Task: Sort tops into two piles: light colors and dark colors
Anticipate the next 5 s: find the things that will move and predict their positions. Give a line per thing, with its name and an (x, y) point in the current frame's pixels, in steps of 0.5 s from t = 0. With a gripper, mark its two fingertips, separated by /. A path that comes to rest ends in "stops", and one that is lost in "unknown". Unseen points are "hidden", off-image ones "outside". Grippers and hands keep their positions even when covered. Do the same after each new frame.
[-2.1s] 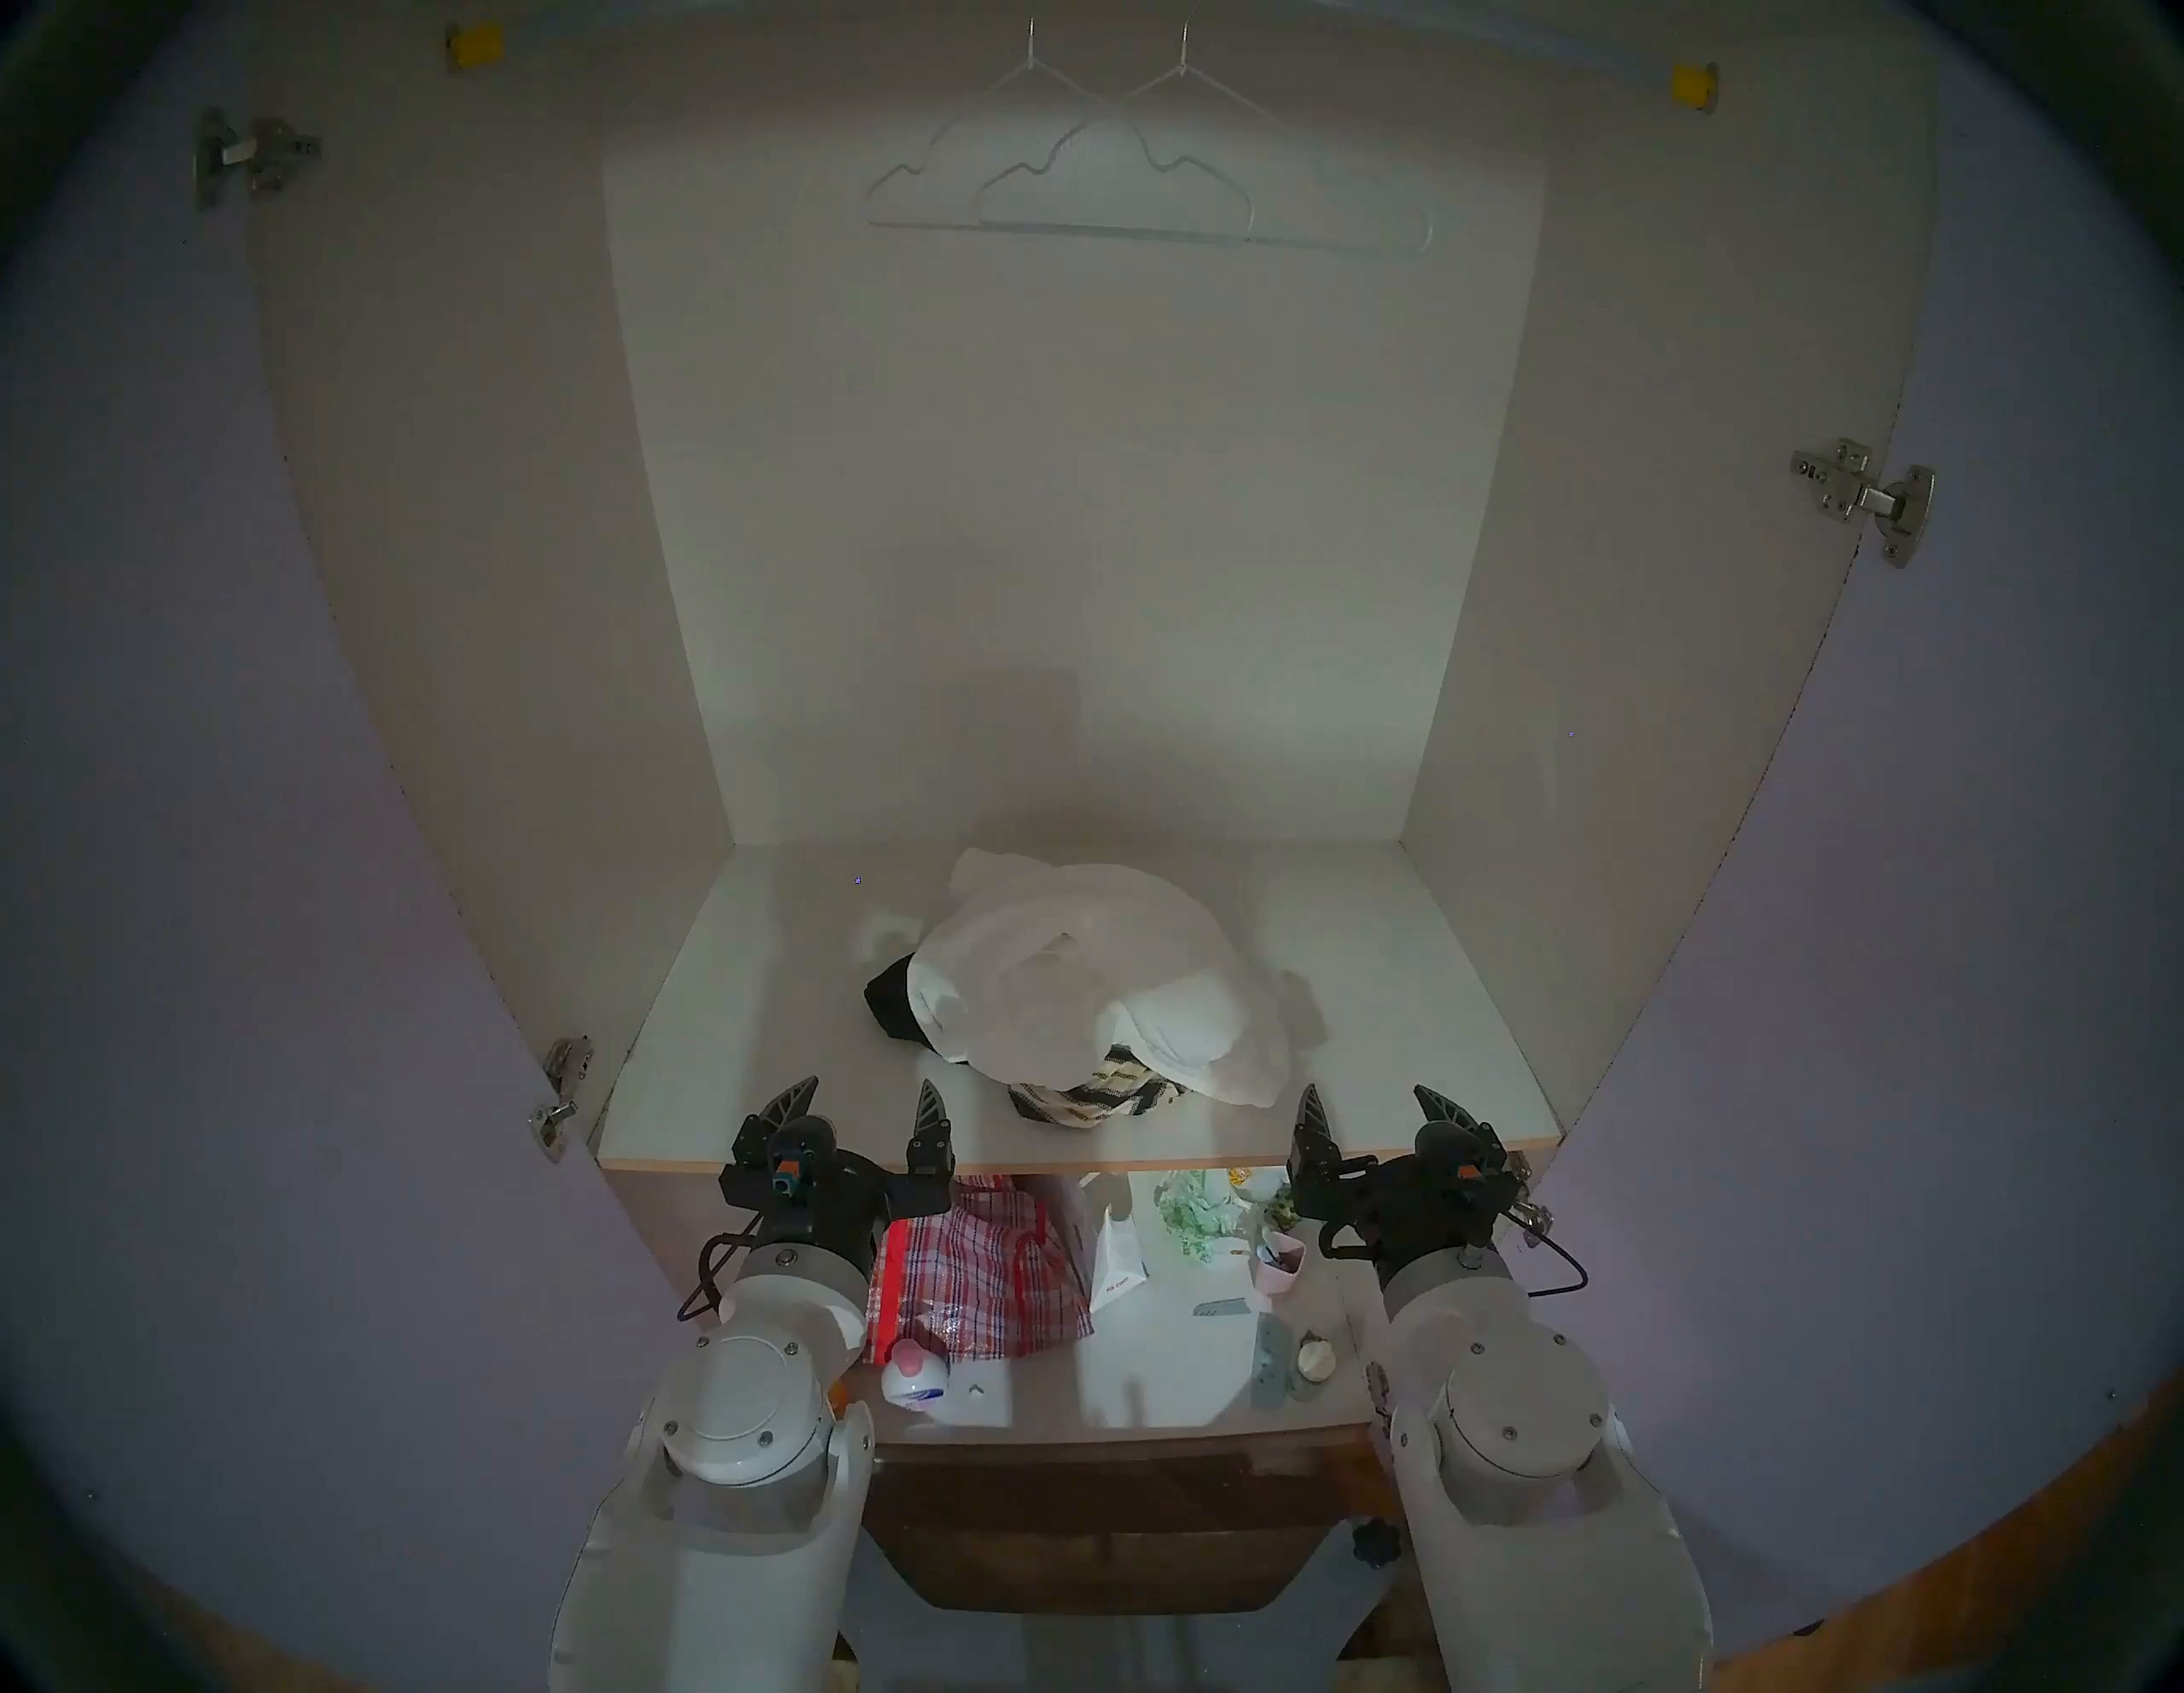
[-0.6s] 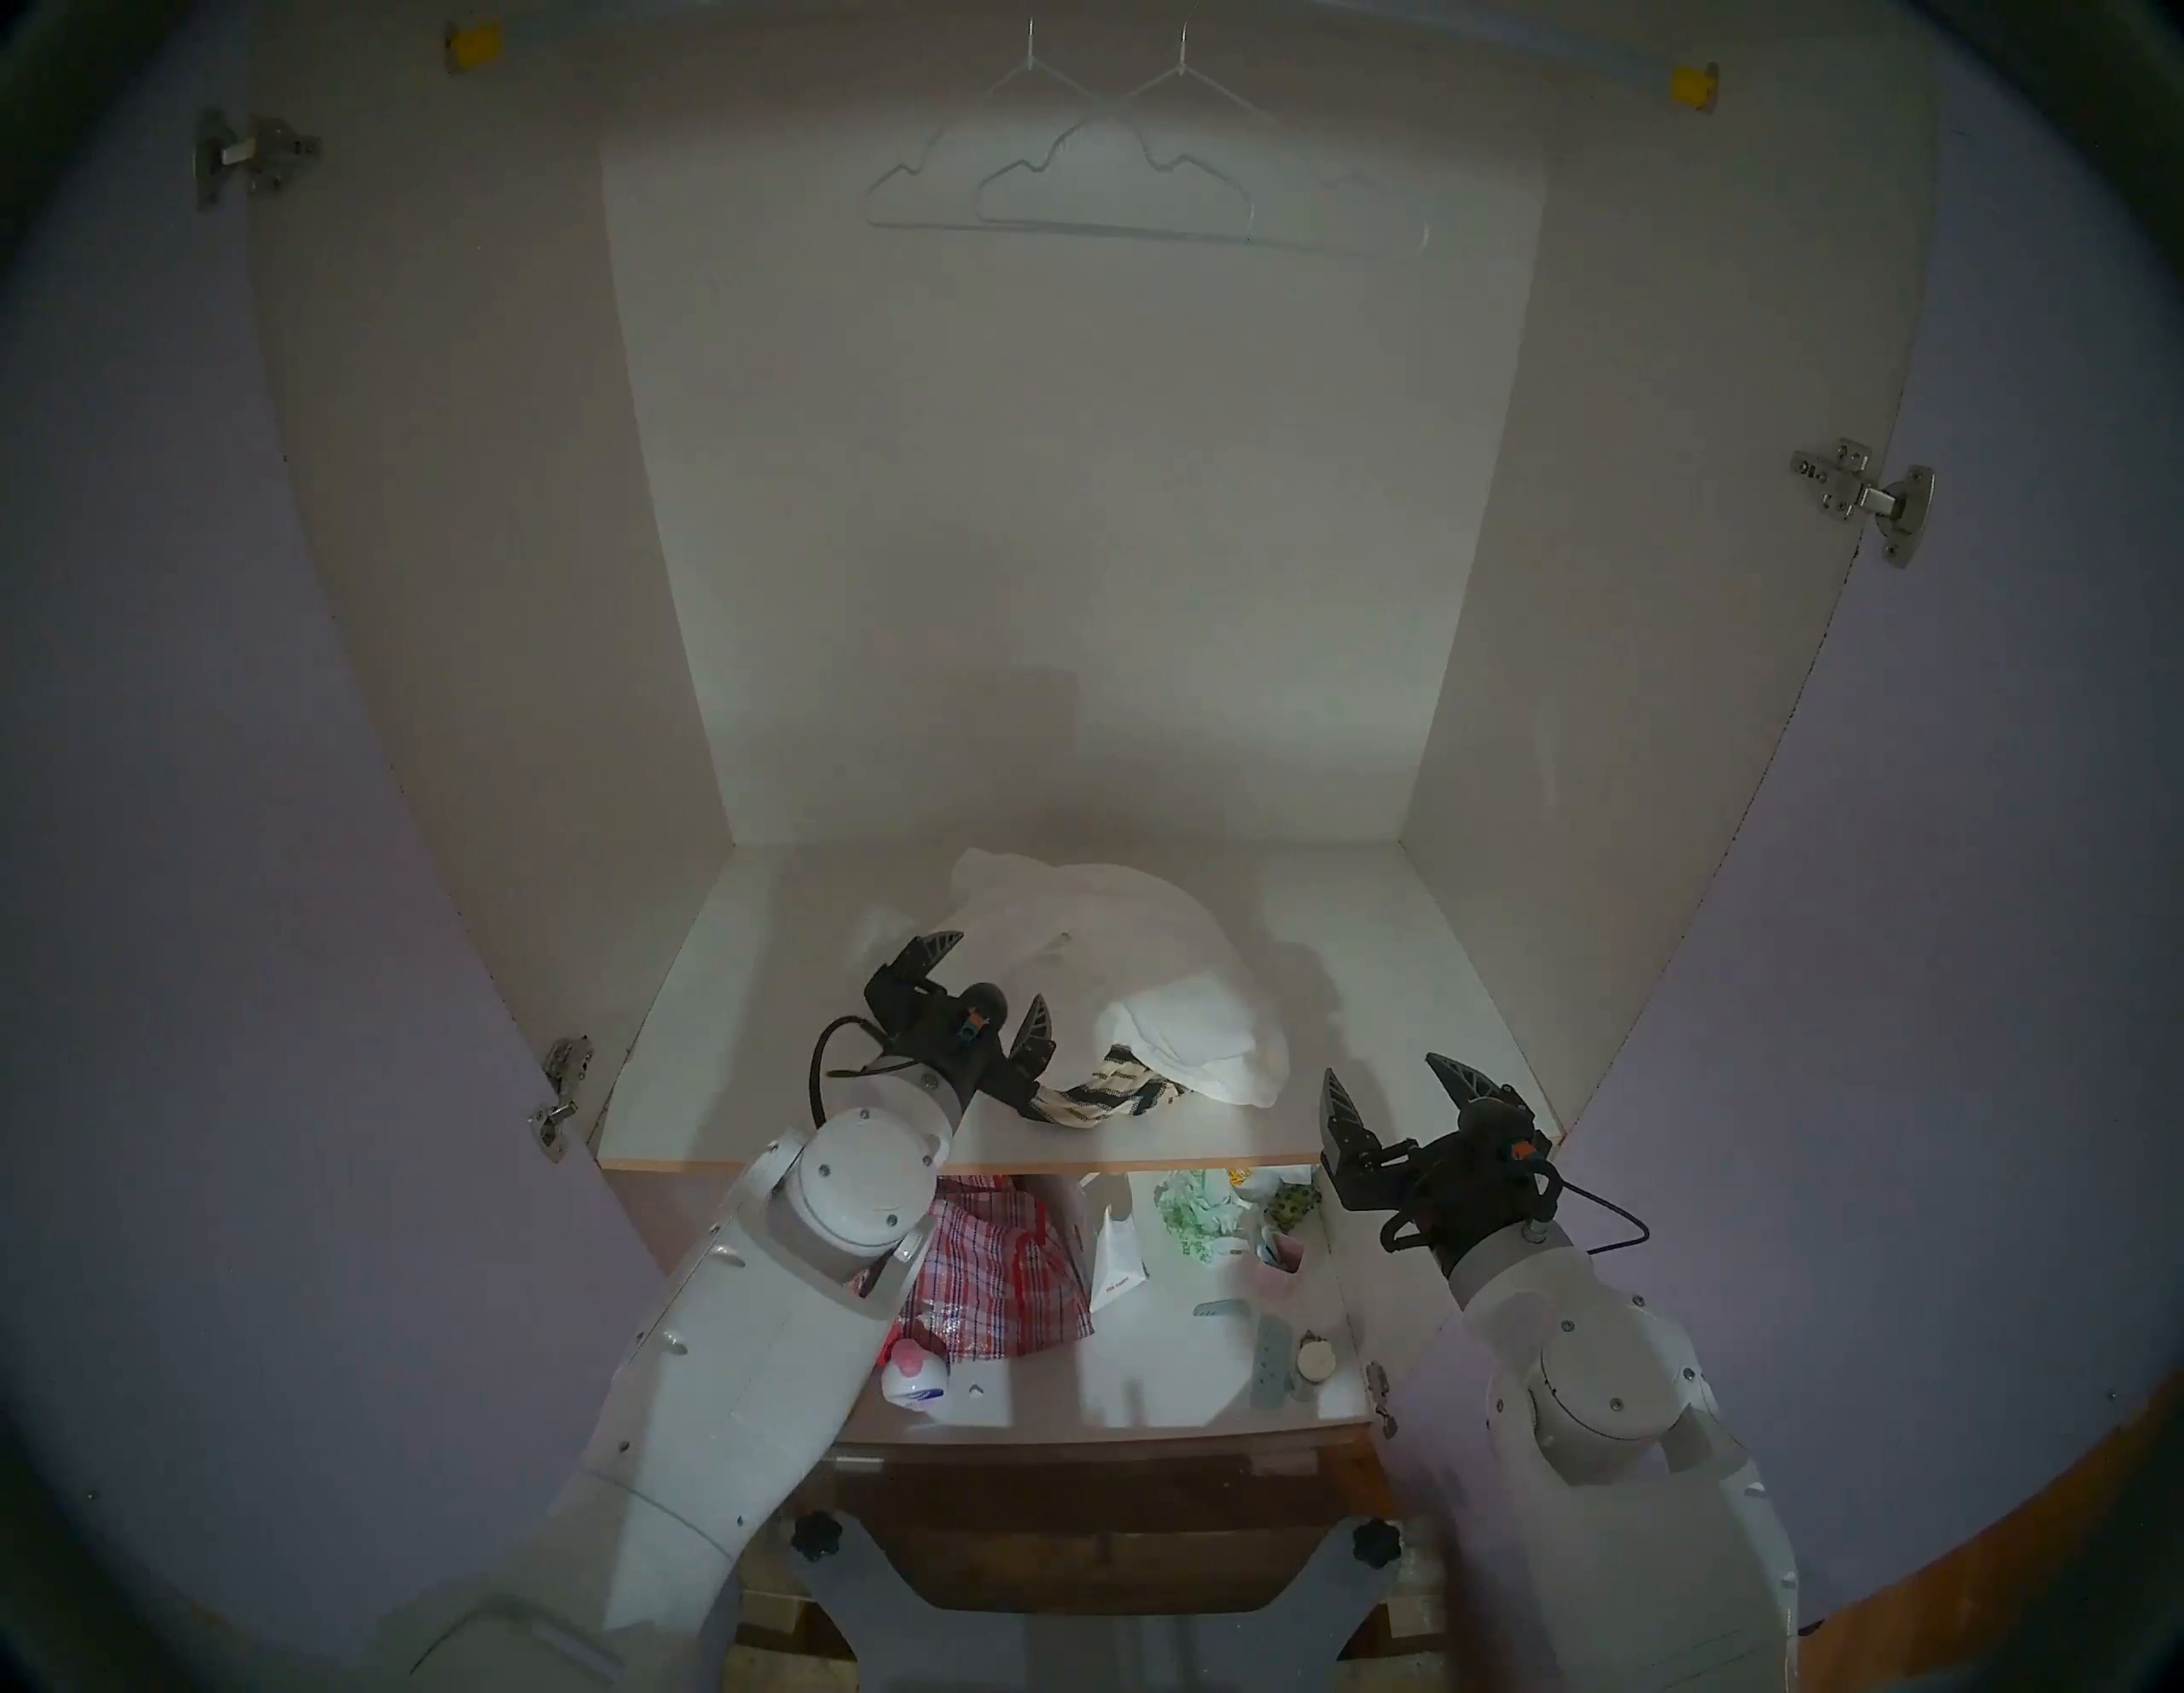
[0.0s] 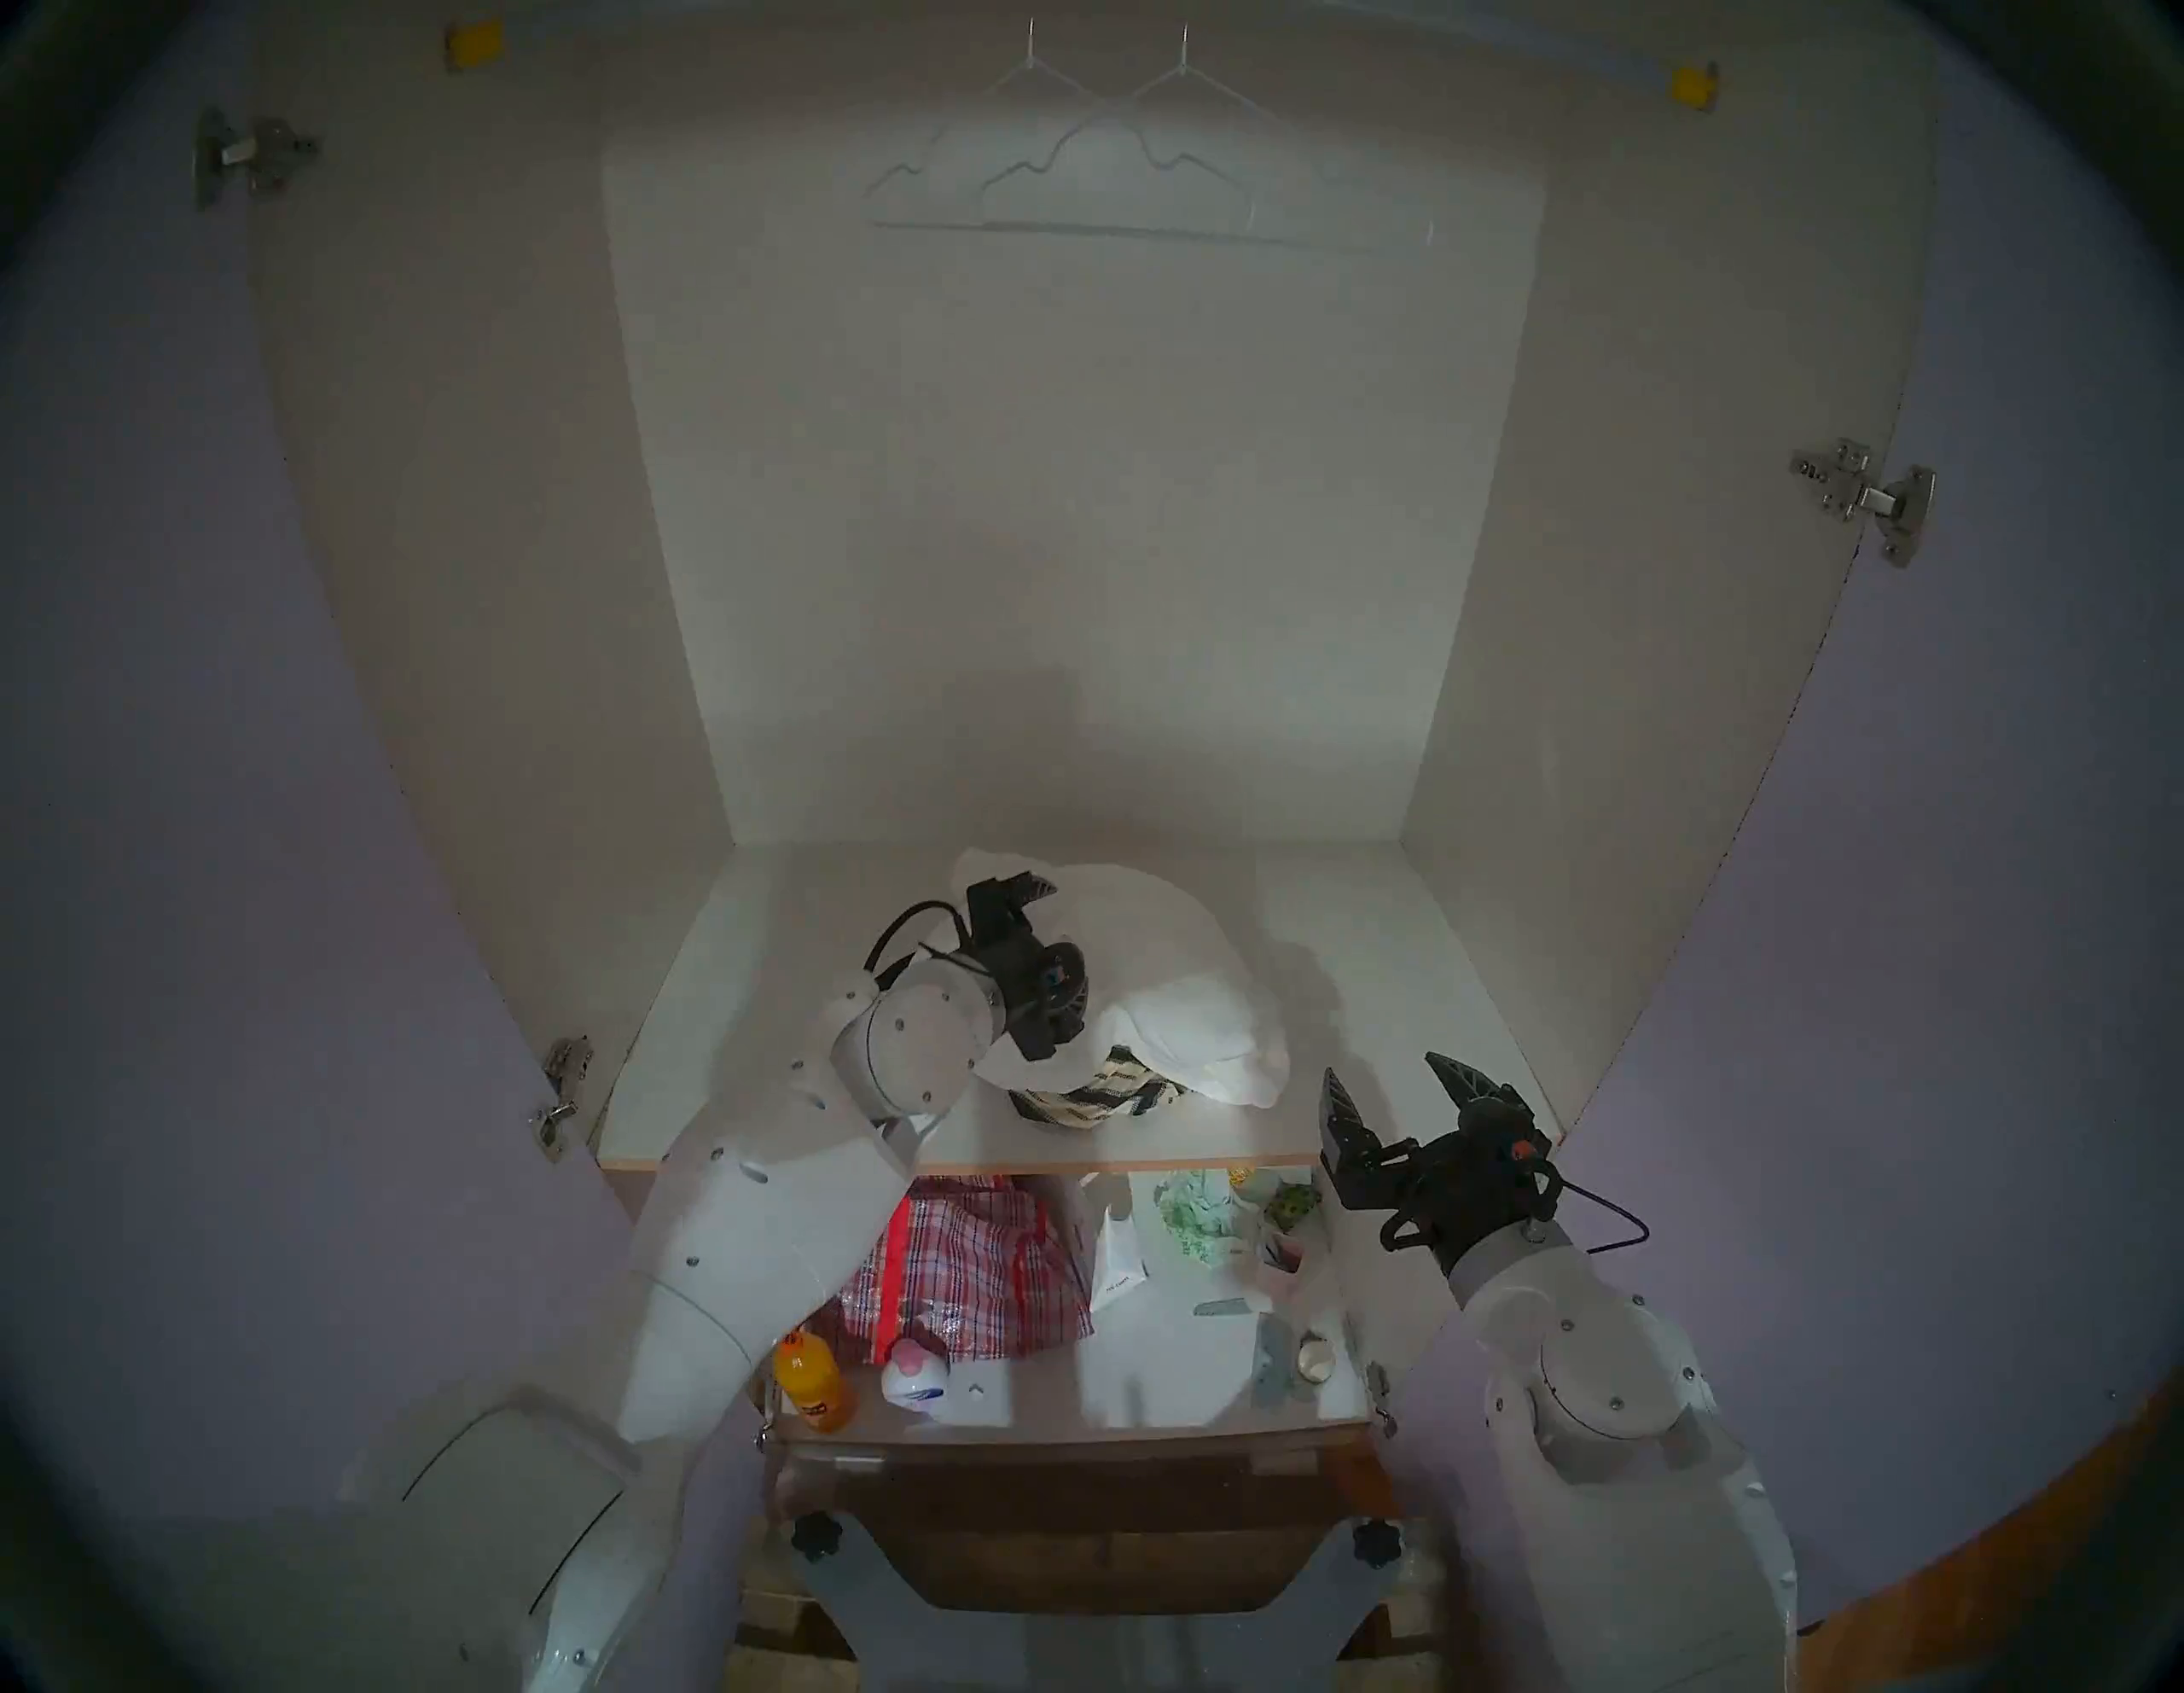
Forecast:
white top: (1089, 976) (1082, 976) (1092, 969) (1112, 930) (1072, 1006) (1042, 1087) (1037, 1130) (1052, 1081) (1048, 1000) (877, 917) (742, 857)
beige and black striped top: (1082, 1024) (1075, 1021) (1071, 1017) (1074, 1009) hidden hidden (1061, 973) (1061, 973) hidden hidden (1068, 976)
robot's left gripper: (1057, 894)/(1087, 976) (1059, 934)/(1057, 1017) (1102, 1006)/(1097, 1017) (1097, 810)/(1098, 813) (976, 732)/(1029, 812) (1065, 867)/(1072, 961) (1026, 1179)/(958, 1233) (1123, 1059)/(1121, 1063) (978, 753)/(981, 758) (633, 643)/(637, 645) (542, 683)/(547, 684)

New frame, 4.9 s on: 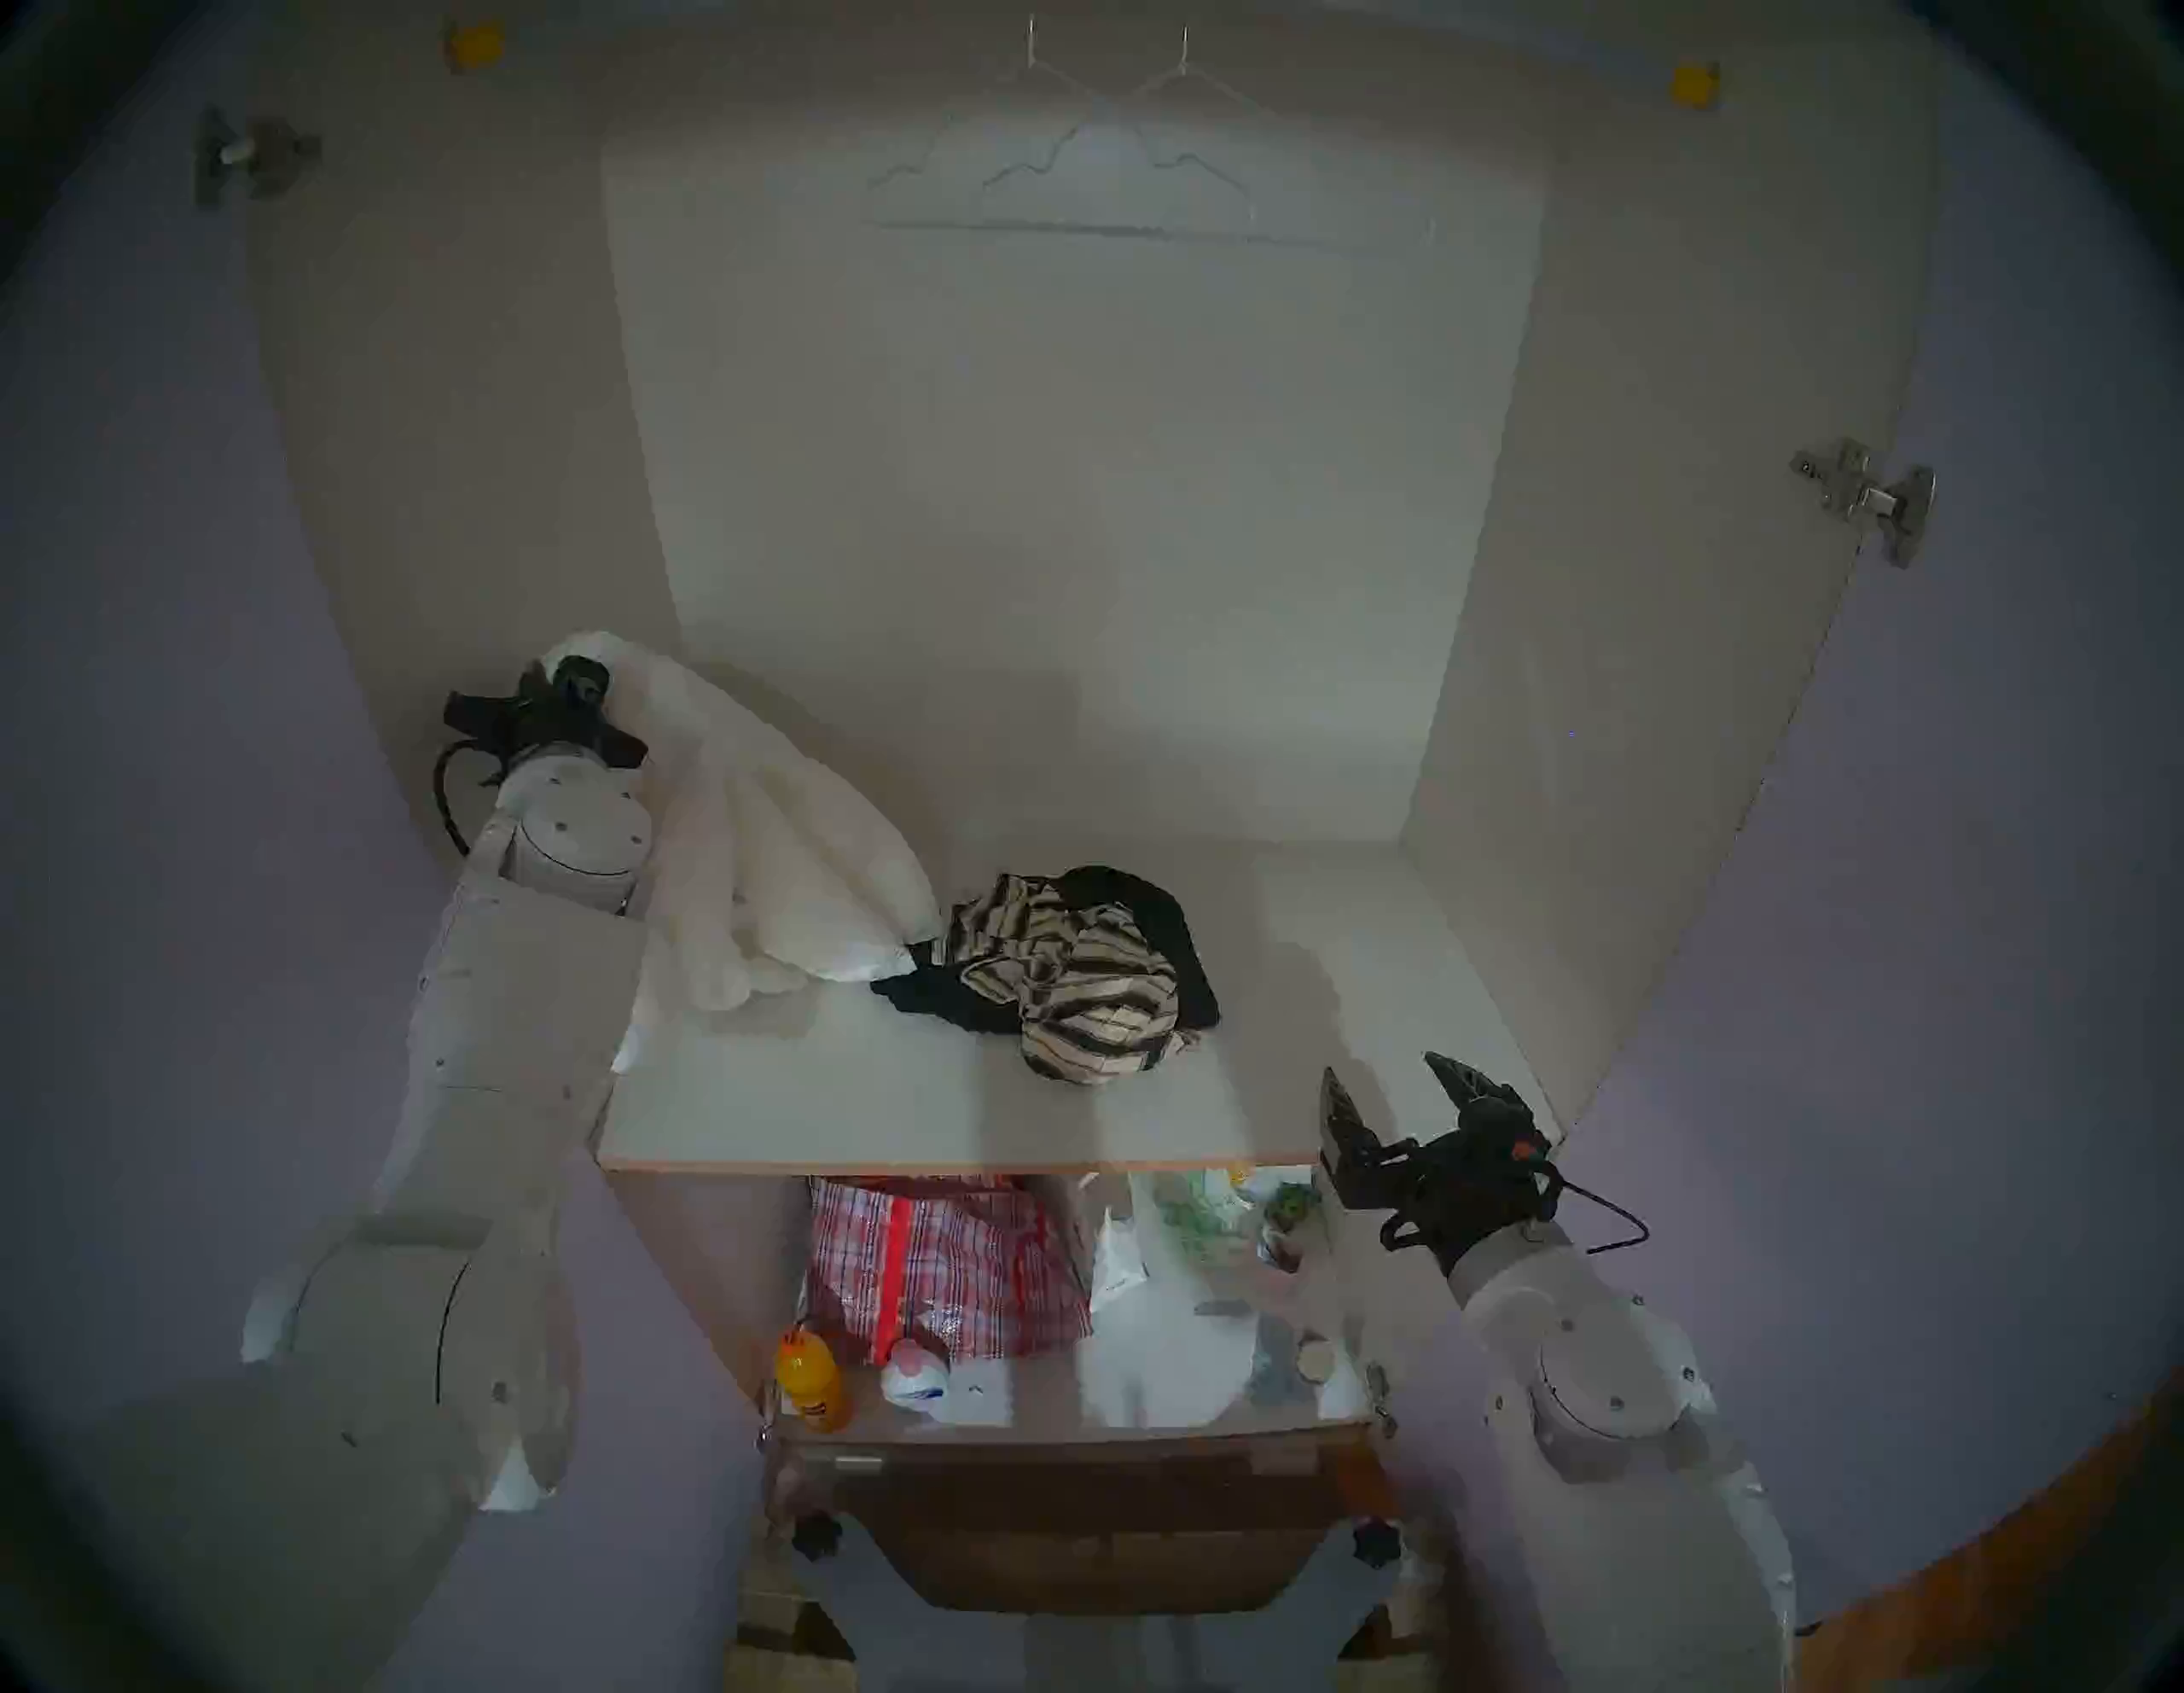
white top: (741, 850) (747, 886) (760, 919) (787, 944) (811, 949) (824, 943) stops
robot's left gripper: (523, 668)/(528, 670) (583, 758)/(587, 760) (651, 802)/(652, 805) (832, 850)/(801, 917) (841, 783)/(863, 859) (800, 779)/(867, 825) (811, 764)/(877, 812) stops
robot's right gripper: (1423, 1054)/(1328, 1070) (1423, 1054)/(1329, 1070) (1423, 1055)/(1328, 1071) (1423, 1054)/(1328, 1071) (1423, 1054)/(1328, 1070) (1367, 1043)/(1277, 1068) (1273, 1057)/(1195, 1075) (1248, 940)/(1171, 957) (1211, 987)/(1140, 1005) (1172, 960)/(1101, 979) (1166, 955)/(1094, 973)

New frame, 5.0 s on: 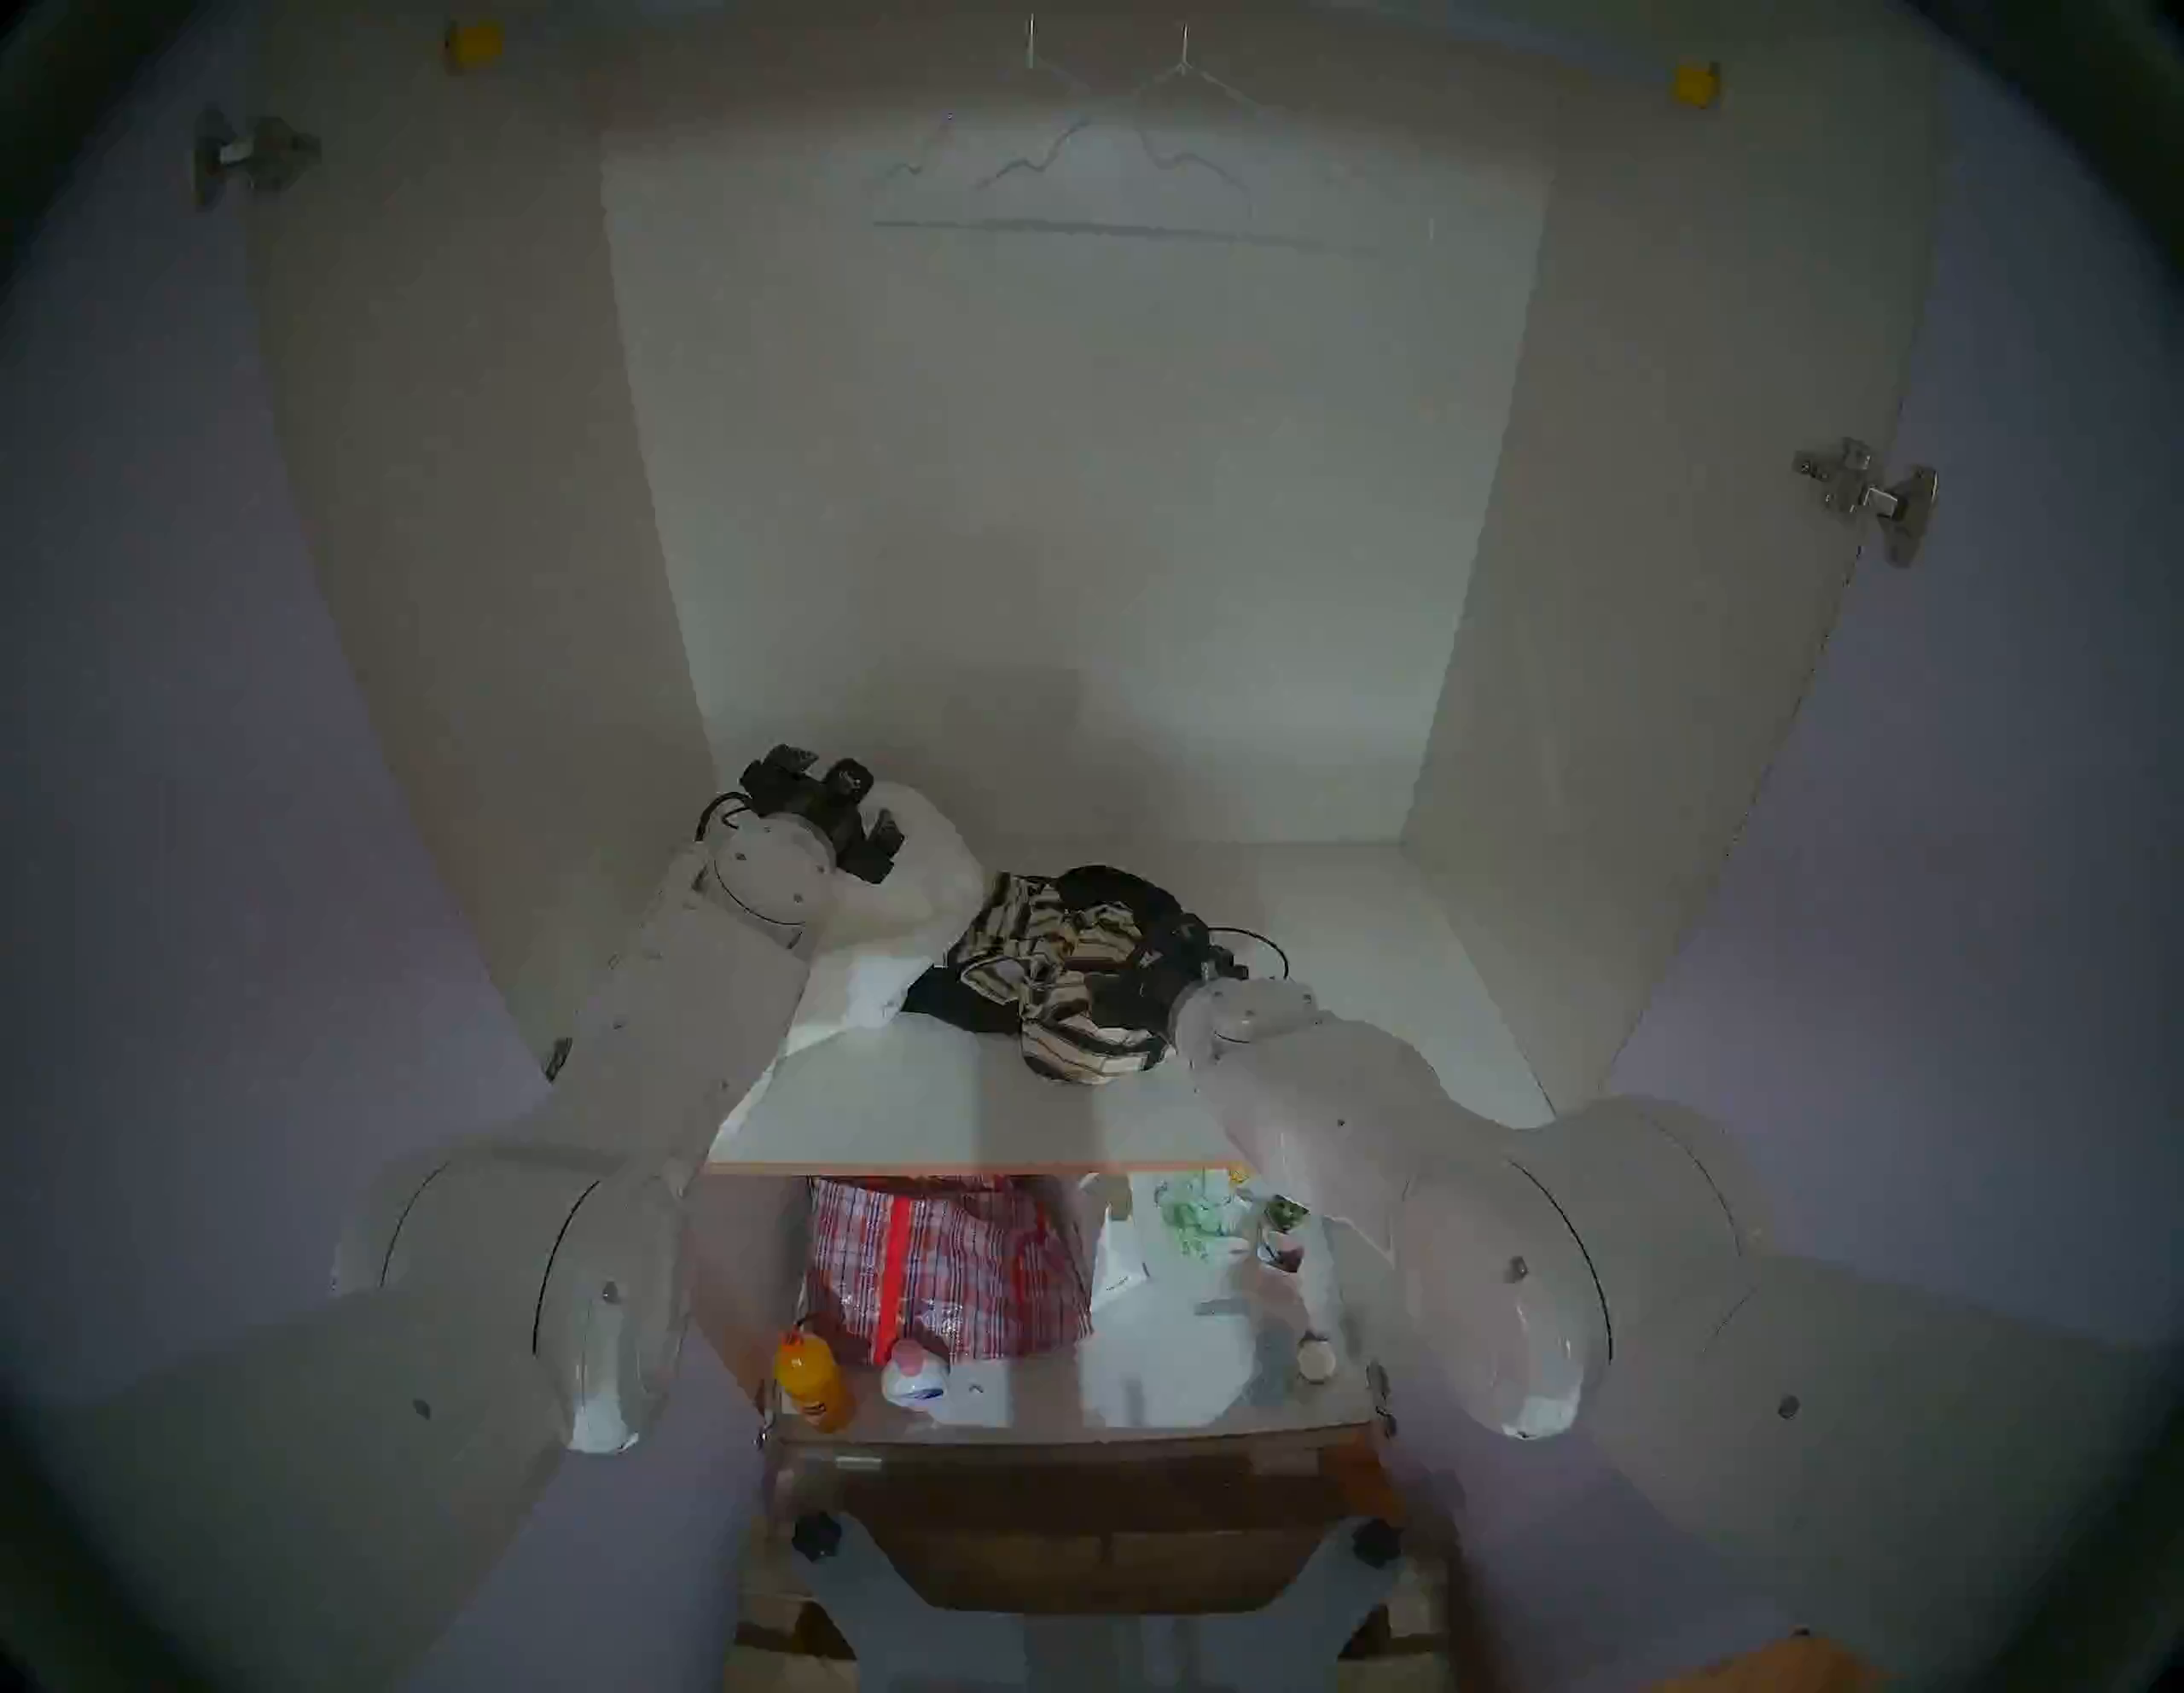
beige and black striped top: (1068, 976) (1068, 976) (1068, 976) (1068, 974) (1065, 962) (1067, 947) (1078, 964) (1102, 957) (1153, 966) (1125, 973) (1082, 981)
black top: (1068, 959) (1068, 959) (1068, 959) (1068, 959) (1065, 956) (1061, 952) (1062, 952) (1076, 955) (1131, 970) (1121, 973) (1089, 974)
robot's right gripper: (1166, 955)/(1094, 973) (1173, 994)/(1099, 1001) (1176, 1012)/(1102, 1013) (1148, 1042)/(1145, 1042) (1153, 990)/(1150, 991) (1170, 936)/(1167, 937) (1181, 997)/(1178, 997) (1220, 957)/(1217, 958) (1333, 932)/(1331, 933) (1096, 920)/(1093, 921) (1085, 925)/(1082, 926)

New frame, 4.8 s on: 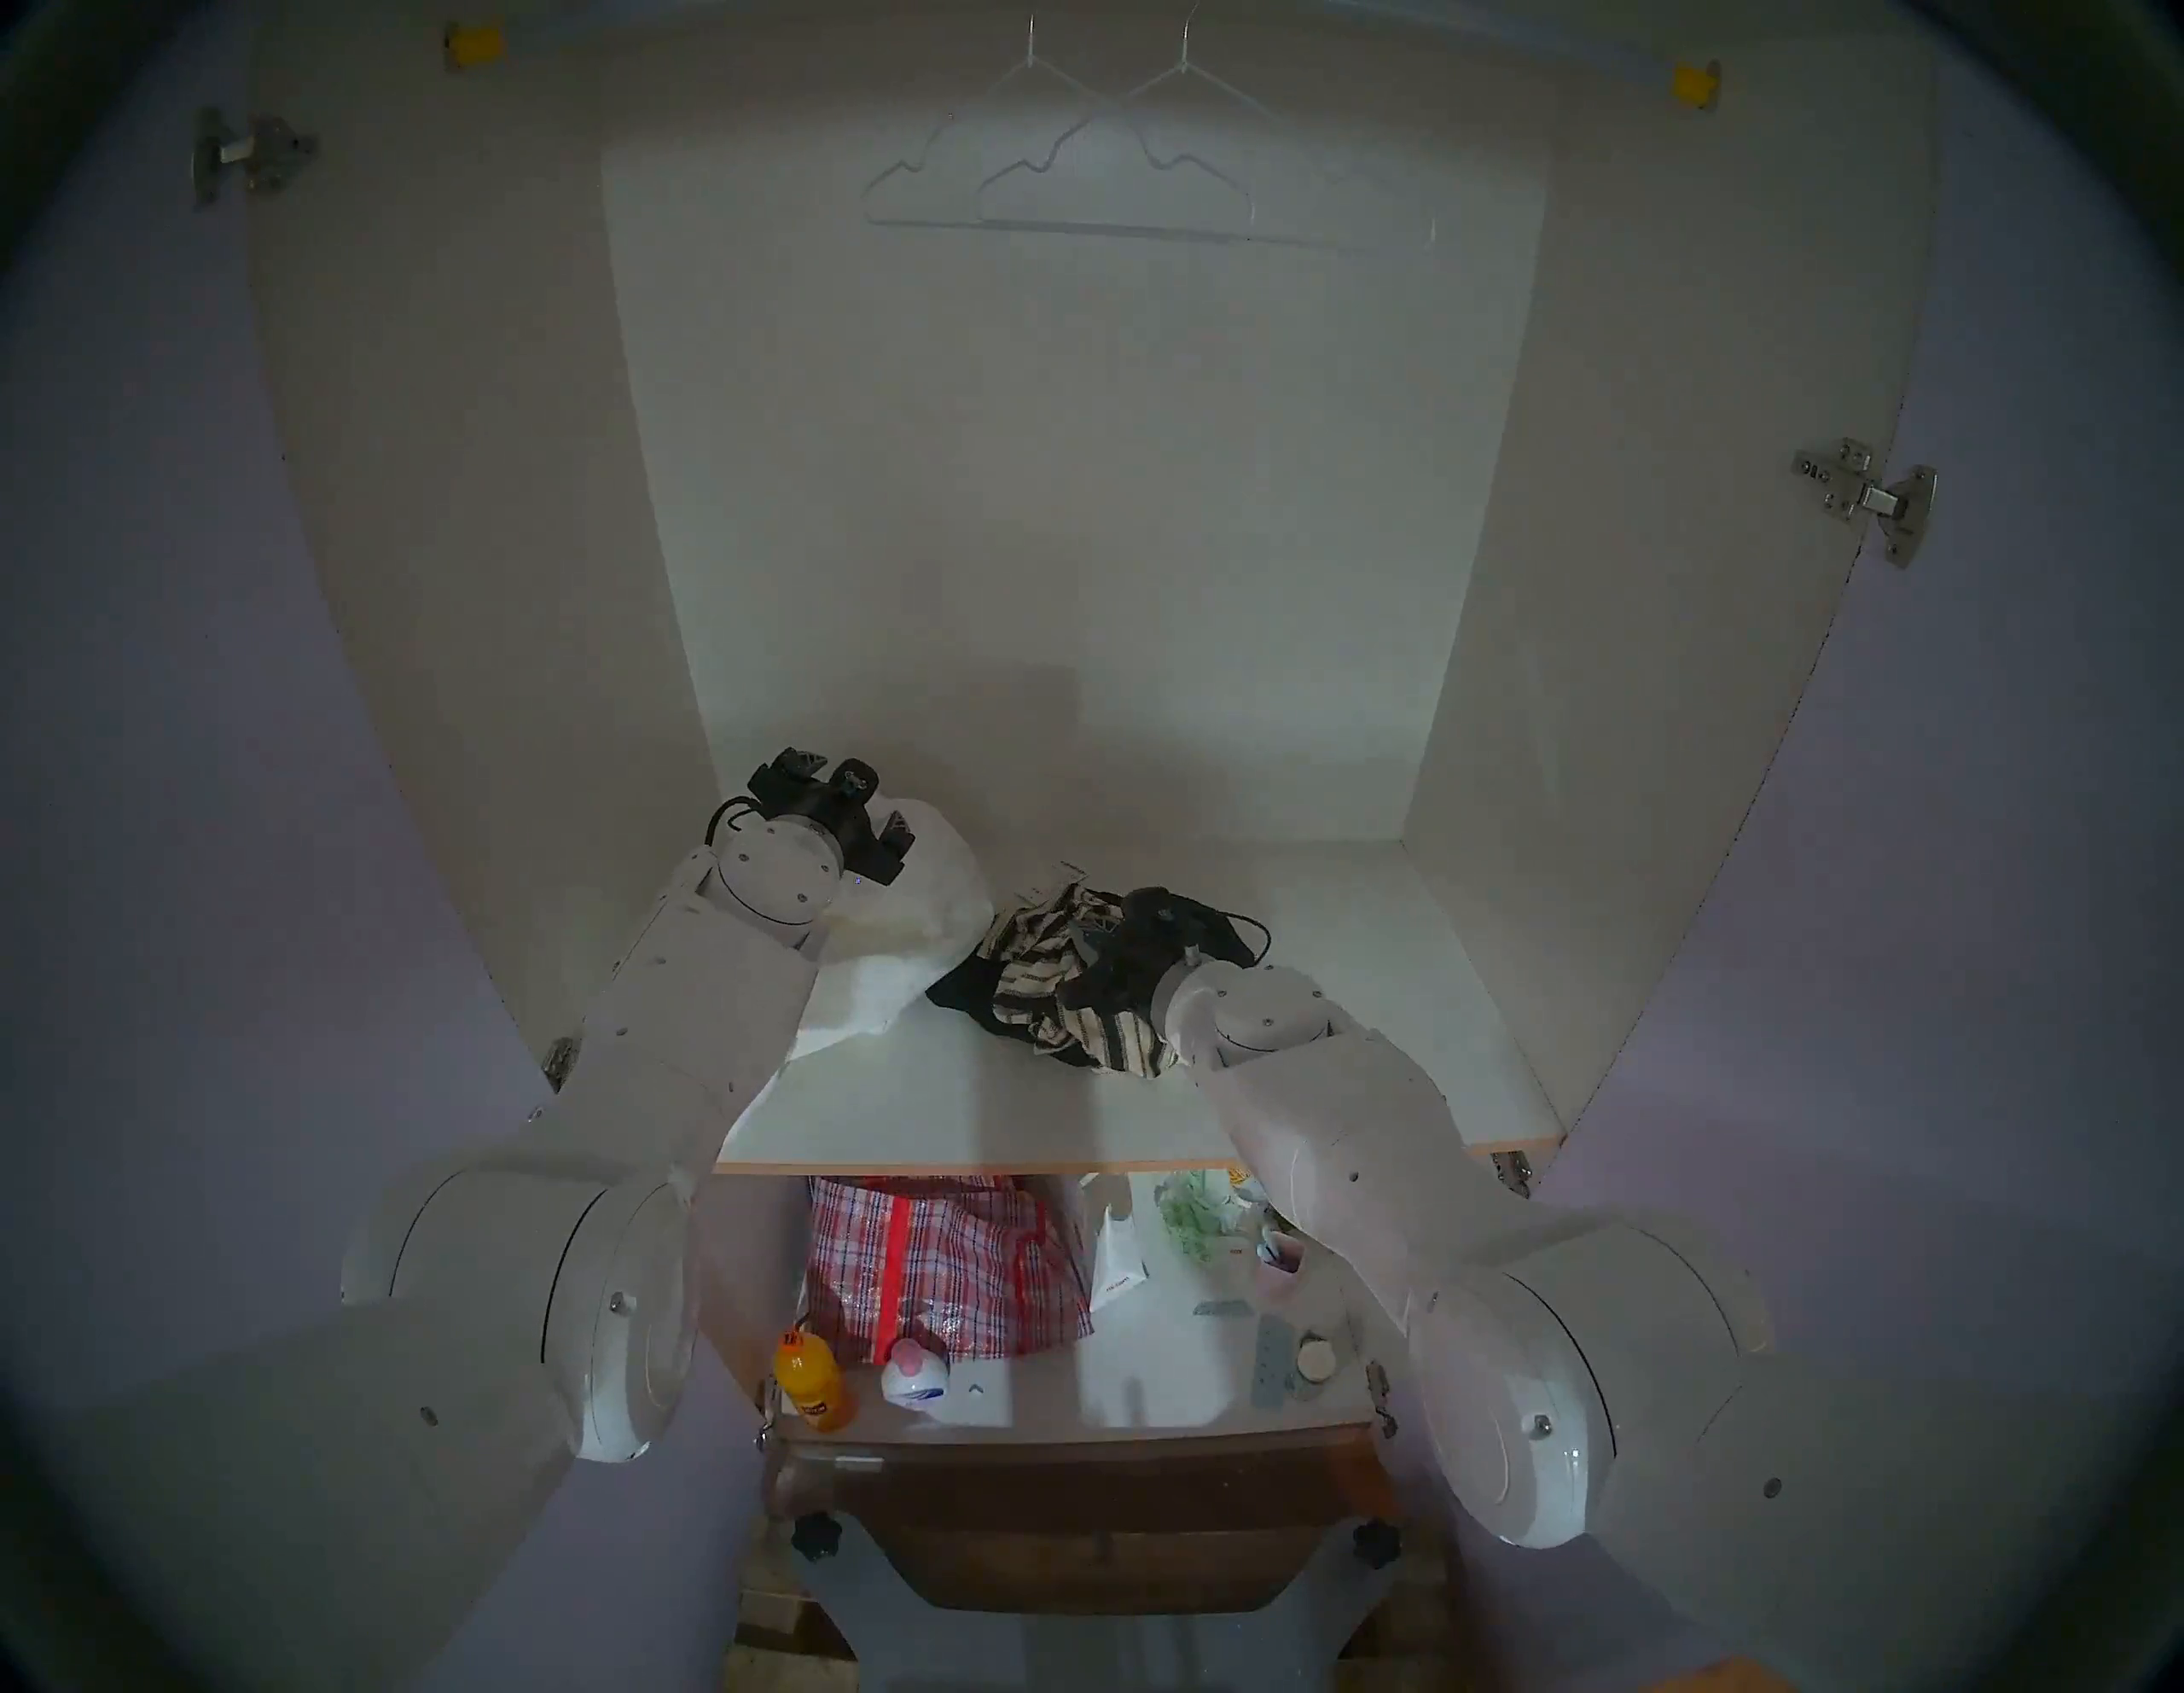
beige and black striped top: (1082, 980) (1082, 983) (1068, 962) (1089, 959) (1198, 1014) (1222, 1014) (1268, 1004) (1360, 947) (1406, 877) (1414, 972) (1413, 1016)
robot's left gripper: (820, 763)/(888, 810) (826, 765)/(899, 806) (841, 768)/(913, 808) (852, 768)/(923, 808) (871, 771)/(939, 812) stops
robot's right gripper: (1073, 923)/(1070, 925) (1080, 927)/(1077, 929) (1064, 872)/(1057, 875) (1093, 794)/(1090, 795) (1236, 753)/(1232, 753) (1264, 727)/(1260, 728) (1384, 671)/(1380, 671) (1460, 605)/(1456, 605) (1538, 483)/(1534, 483) (1492, 652)/(1488, 653) (1439, 869)/(1436, 869)

